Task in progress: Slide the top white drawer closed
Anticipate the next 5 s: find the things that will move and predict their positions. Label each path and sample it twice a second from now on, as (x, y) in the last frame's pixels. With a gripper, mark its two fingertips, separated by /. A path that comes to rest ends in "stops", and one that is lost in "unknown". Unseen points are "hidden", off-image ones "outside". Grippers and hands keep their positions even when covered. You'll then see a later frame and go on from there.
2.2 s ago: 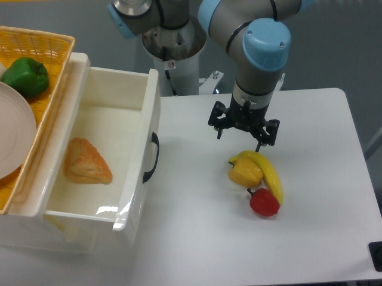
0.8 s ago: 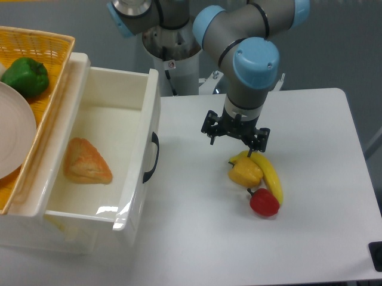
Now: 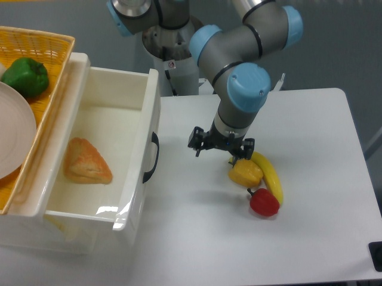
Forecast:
gripper: (232, 160)/(199, 154) (219, 169)/(187, 162) (211, 168)/(180, 161) (203, 170)/(171, 163) (201, 170)/(169, 162) (199, 171)/(167, 163) (199, 171)/(167, 163) (201, 173)/(169, 165) (205, 178)/(173, 171) (205, 178)/(174, 171) (197, 180)/(166, 173)

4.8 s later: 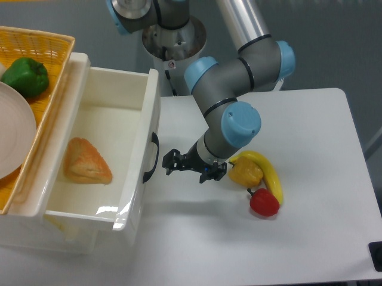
top white drawer: (104, 149) (104, 149) (104, 149) (100, 149) (95, 149) (88, 148) (77, 147) (66, 146) (55, 144) (52, 144) (49, 143)
triangular orange bread: (85, 163) (85, 163) (85, 163) (81, 163) (77, 163) (71, 162) (61, 161) (50, 159) (40, 158) hidden hidden
gripper: (200, 179)/(169, 172) (197, 181)/(166, 173) (195, 181)/(164, 173) (191, 181)/(160, 173) (186, 182)/(155, 172) (179, 182)/(148, 172) (169, 182)/(138, 171) (160, 183)/(129, 170) (148, 185)/(117, 171) (145, 185)/(114, 170) (142, 185)/(112, 170)

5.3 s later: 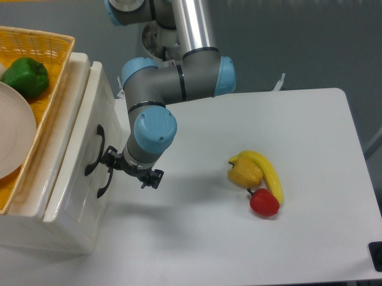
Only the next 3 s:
gripper: (142, 184)/(112, 170) (142, 185)/(111, 170) (141, 185)/(111, 170) (141, 185)/(110, 170) (146, 188)/(114, 174) (189, 190)/(157, 177) (242, 174)/(211, 159)

